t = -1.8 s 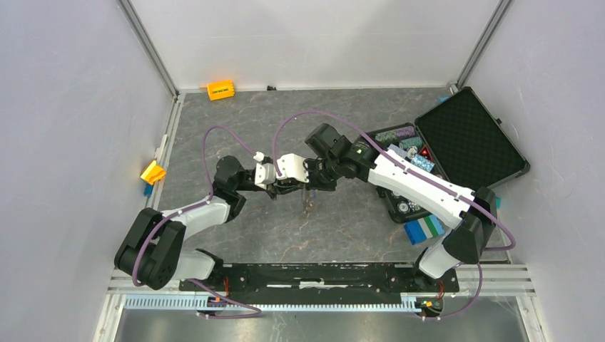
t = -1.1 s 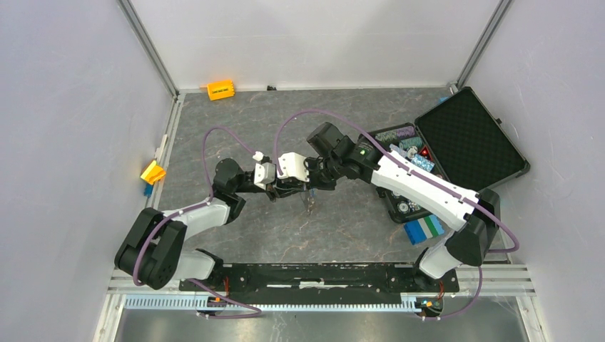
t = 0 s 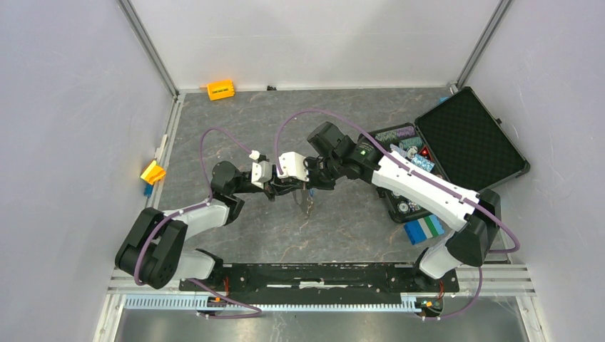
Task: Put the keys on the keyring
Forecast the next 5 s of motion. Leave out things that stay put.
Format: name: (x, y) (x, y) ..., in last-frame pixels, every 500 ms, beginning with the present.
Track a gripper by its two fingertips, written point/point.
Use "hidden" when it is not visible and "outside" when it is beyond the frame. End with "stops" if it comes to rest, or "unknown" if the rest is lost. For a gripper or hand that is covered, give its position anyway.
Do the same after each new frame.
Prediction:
robot's right gripper: (309, 185)/(309, 185) (313, 187)/(312, 178) (318, 191)/(317, 179) (310, 185)/(310, 183) (309, 186)/(309, 185) (309, 187)/(309, 187) (308, 190)/(308, 190) (307, 194)/(306, 191) (316, 196)/(313, 183) (310, 190)/(308, 177) (307, 188)/(306, 182)

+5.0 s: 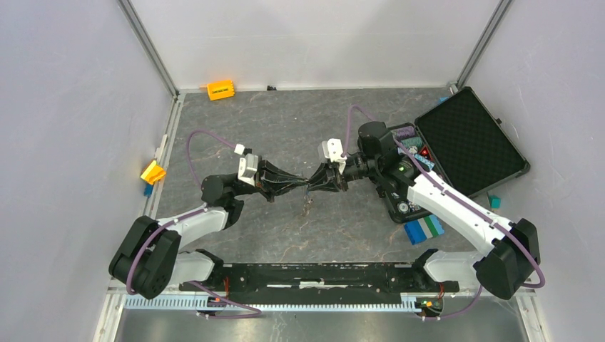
key with blue tag: (307, 192) (307, 192) (306, 191) (310, 188) (317, 186) (317, 190) (317, 194) hidden (318, 195) stops
robot's left gripper: (308, 180)/(308, 180) (308, 180)/(308, 180) (308, 180)/(308, 180) (308, 181)/(308, 182) (309, 164)/(309, 185) (307, 175)/(307, 190) (309, 177)/(309, 189) (313, 181)/(312, 190) stops
robot's right gripper: (307, 188)/(306, 183) (307, 186)/(307, 183) (307, 185)/(307, 183) (308, 183)/(308, 183) (316, 176)/(316, 176) (319, 178)/(319, 178) (318, 184)/(318, 184) stops

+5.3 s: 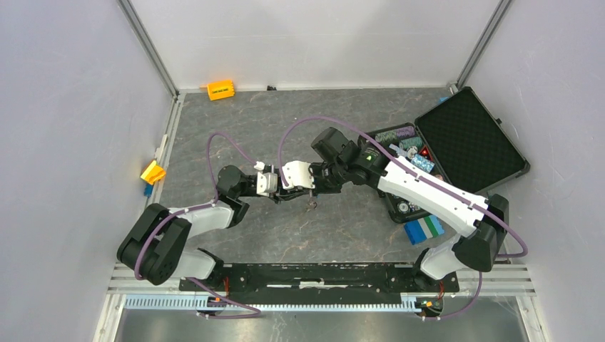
metal keyring with keys: (311, 198) (313, 199) (314, 199) (311, 197) (306, 195) (309, 197) (311, 203) (308, 205) stops
robot's left gripper: (314, 185)/(314, 190) (314, 186)/(314, 189) (314, 187)/(314, 187) (311, 187)/(311, 187) (310, 188)/(310, 188) (310, 189)/(310, 189) (310, 191)/(310, 191) (309, 193)/(309, 193) stops
robot's right gripper: (315, 188)/(315, 188) (315, 188)/(315, 188) (315, 188)/(315, 188) (321, 192)/(320, 178) (319, 196)/(316, 183) (315, 193)/(314, 188) (314, 191)/(314, 191) (313, 194)/(313, 194) (310, 196)/(310, 196) (309, 199)/(309, 199) (316, 197)/(314, 190)

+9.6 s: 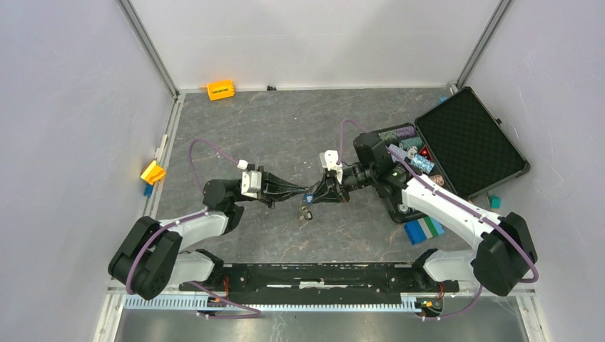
robot's right gripper: (311, 201)/(311, 199) (313, 195)/(313, 195) (319, 192)/(319, 192) (319, 191)/(319, 191) (318, 196)/(316, 185) (311, 193)/(310, 189) (309, 191)/(309, 191) stops

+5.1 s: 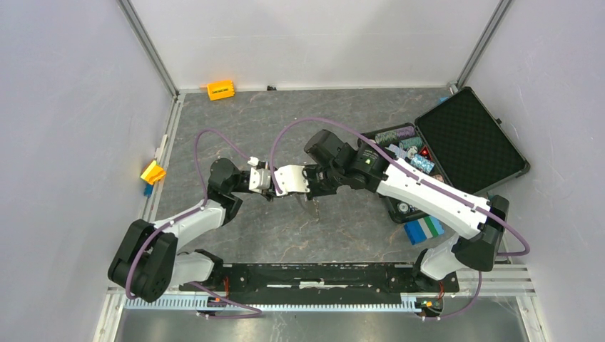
robot's right gripper: (310, 187)/(310, 187) (309, 187)/(309, 187) (323, 193)/(323, 172) (314, 197)/(313, 179) (310, 197)/(309, 191) (310, 194)/(309, 193) (309, 194)/(309, 194) (311, 194)/(311, 194) (313, 192)/(313, 192) (314, 189)/(314, 189) (315, 184)/(315, 184)

